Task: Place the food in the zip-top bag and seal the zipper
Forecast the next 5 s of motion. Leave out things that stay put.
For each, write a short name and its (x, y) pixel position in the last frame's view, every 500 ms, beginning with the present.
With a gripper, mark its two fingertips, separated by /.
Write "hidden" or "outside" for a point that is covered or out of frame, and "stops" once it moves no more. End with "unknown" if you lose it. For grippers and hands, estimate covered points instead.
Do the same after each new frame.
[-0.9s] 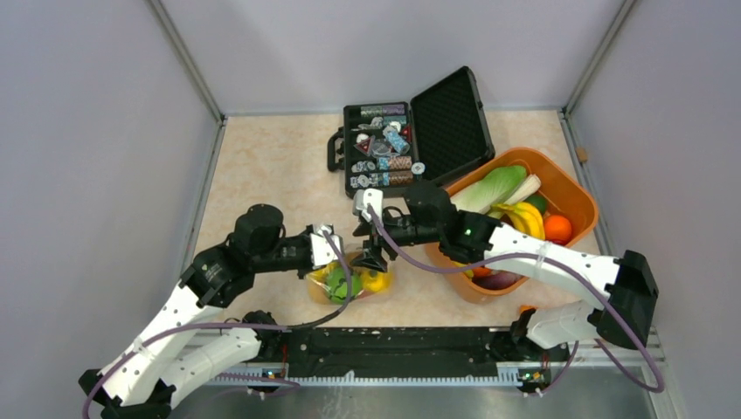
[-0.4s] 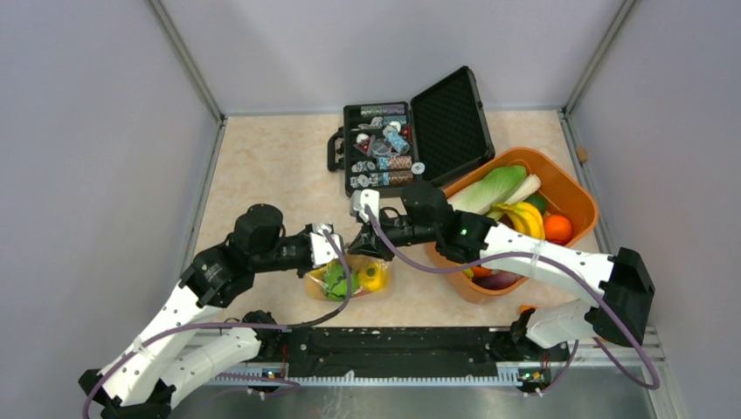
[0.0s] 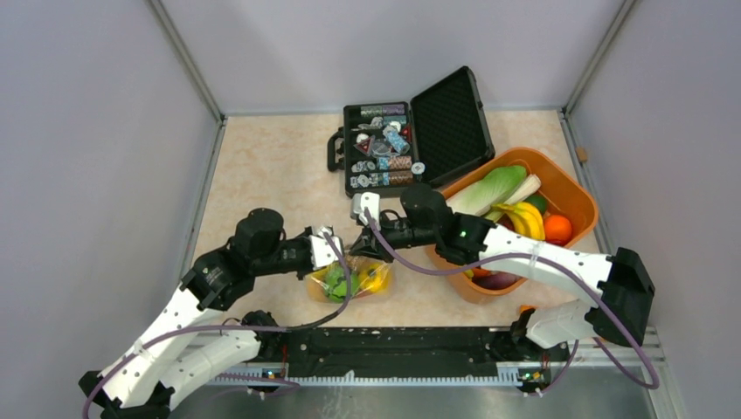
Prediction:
clear zip-top bag of toy food: (350, 278) (351, 277) (353, 277) (356, 277) (359, 277) (361, 271) (364, 268) (368, 267) (367, 271) (364, 278) (361, 285)
robot's left gripper: (339, 253)/(339, 253) (330, 253)/(330, 253) (323, 254)/(323, 254) (339, 251)/(339, 251) (339, 250)/(339, 250) (330, 247)/(330, 247) (317, 244)/(317, 244) (308, 233)/(317, 250) (264, 193)/(303, 215) (259, 180)/(301, 191) (231, 186)/(274, 187)
robot's right gripper: (350, 252)/(350, 251) (360, 251)/(360, 250) (362, 255)/(364, 246) (345, 260)/(348, 239) (343, 252)/(343, 251) (346, 249)/(346, 248) (351, 245)/(352, 244) (355, 244)/(355, 243) (357, 244)/(357, 243) (356, 247)/(356, 246) (346, 266)/(346, 265)

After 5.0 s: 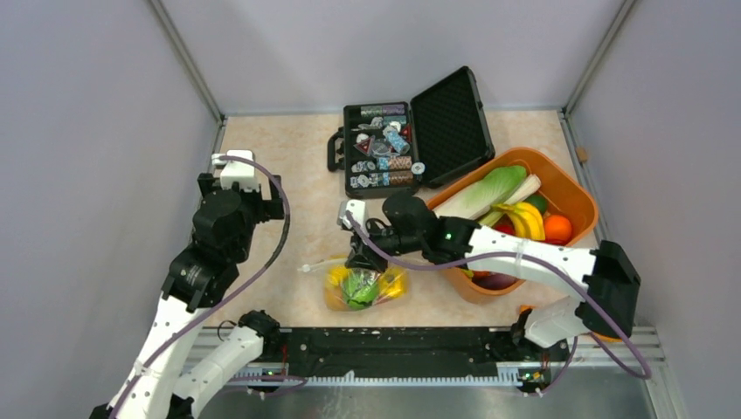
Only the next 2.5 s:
clear zip-top bag of toy food: (362, 284) (363, 263) (365, 242) stops
robot's left gripper: (231, 187)/(274, 187) (228, 191)/(270, 188) (241, 190)/(282, 188) (263, 198)/(301, 197) (243, 197)/(277, 188) (234, 206)/(267, 191)
robot's right gripper: (345, 264)/(346, 264) (341, 240)/(347, 228) (368, 217)/(387, 195) (422, 190)/(457, 179) (470, 174)/(507, 174) (488, 171)/(523, 175)

